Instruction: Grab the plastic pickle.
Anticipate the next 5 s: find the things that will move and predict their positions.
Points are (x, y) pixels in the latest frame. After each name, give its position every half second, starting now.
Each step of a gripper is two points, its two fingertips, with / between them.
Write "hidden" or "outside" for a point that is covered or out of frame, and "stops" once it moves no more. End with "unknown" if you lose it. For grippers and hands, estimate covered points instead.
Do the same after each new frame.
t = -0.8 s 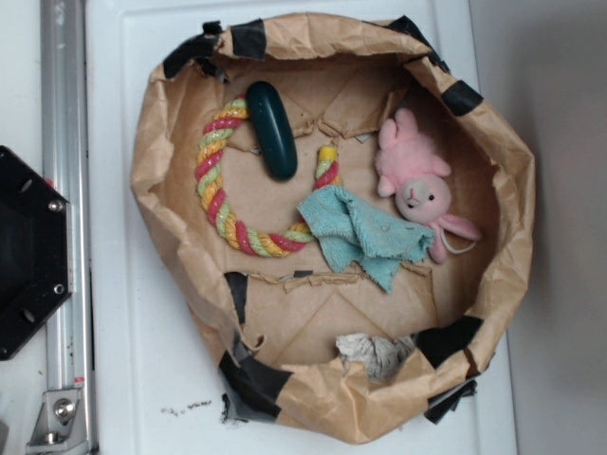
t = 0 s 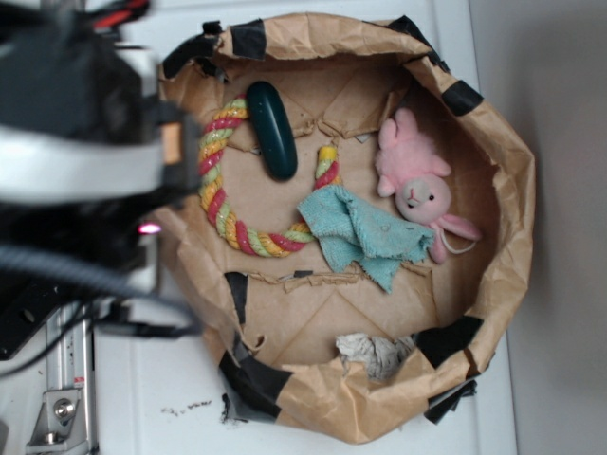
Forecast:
dark green plastic pickle: (271, 130) (271, 130) hidden hidden hidden (271, 112) (271, 112) (271, 112) (273, 112) (278, 112) (289, 111)
black robot gripper: (142, 180)/(147, 109) (238, 148)/(269, 95) (266, 154)/(296, 104) (262, 149)/(290, 107) (242, 136)/(269, 95) (222, 124)/(248, 83) (221, 133)/(236, 86) (226, 146)/(228, 93) (243, 153)/(234, 102) (259, 150)/(250, 100) (272, 138)/(263, 97)

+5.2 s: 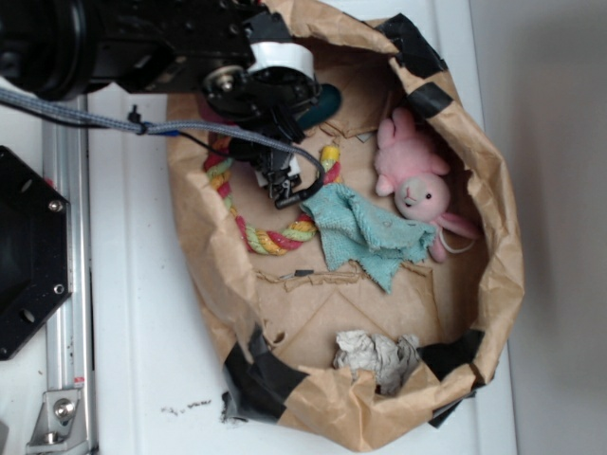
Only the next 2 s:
dark green plastic pickle: (297, 110) (309, 117) (315, 114) (331, 134) (341, 171)
black robot gripper: (278, 135)/(268, 100) (279, 136)/(274, 101) (283, 135)/(277, 99) (293, 155)/(289, 116) (300, 191)/(297, 151)

